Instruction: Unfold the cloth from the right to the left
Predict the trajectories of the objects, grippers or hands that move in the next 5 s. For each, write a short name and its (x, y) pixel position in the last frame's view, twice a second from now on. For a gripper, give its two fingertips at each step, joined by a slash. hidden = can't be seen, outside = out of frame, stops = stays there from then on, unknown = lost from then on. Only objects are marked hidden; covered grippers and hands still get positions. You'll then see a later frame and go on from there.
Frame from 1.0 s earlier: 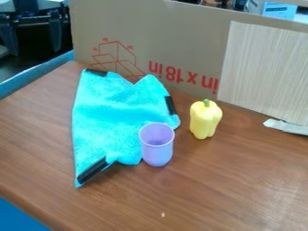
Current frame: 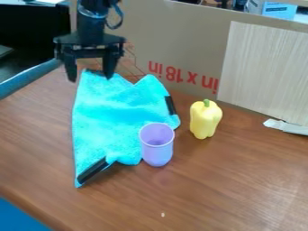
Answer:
turquoise cloth: (118, 120) (118, 120) (118, 120) (118, 120) (118, 120) (118, 120) (117, 120) (115, 120) (108, 120) (102, 120) (95, 118)
black robot gripper: (73, 81)/(108, 79) (111, 88)/(144, 86) (136, 94)/(165, 91) (150, 101)/(177, 98) (154, 106)/(180, 103) (154, 109)/(177, 106) (154, 113)/(166, 114) (148, 99)/(157, 97) (123, 79)/(131, 78) (83, 82)/(92, 82) (45, 86)/(53, 87)

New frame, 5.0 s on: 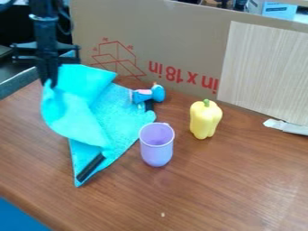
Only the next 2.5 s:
turquoise cloth: (95, 118) (75, 123) (64, 121) (62, 124) (59, 124) (59, 124)
black robot gripper: (45, 86)/(53, 87) (15, 94)/(22, 94) (0, 103)/(2, 103) (0, 105)/(0, 104) (0, 107)/(0, 102) (0, 105)/(1, 100)

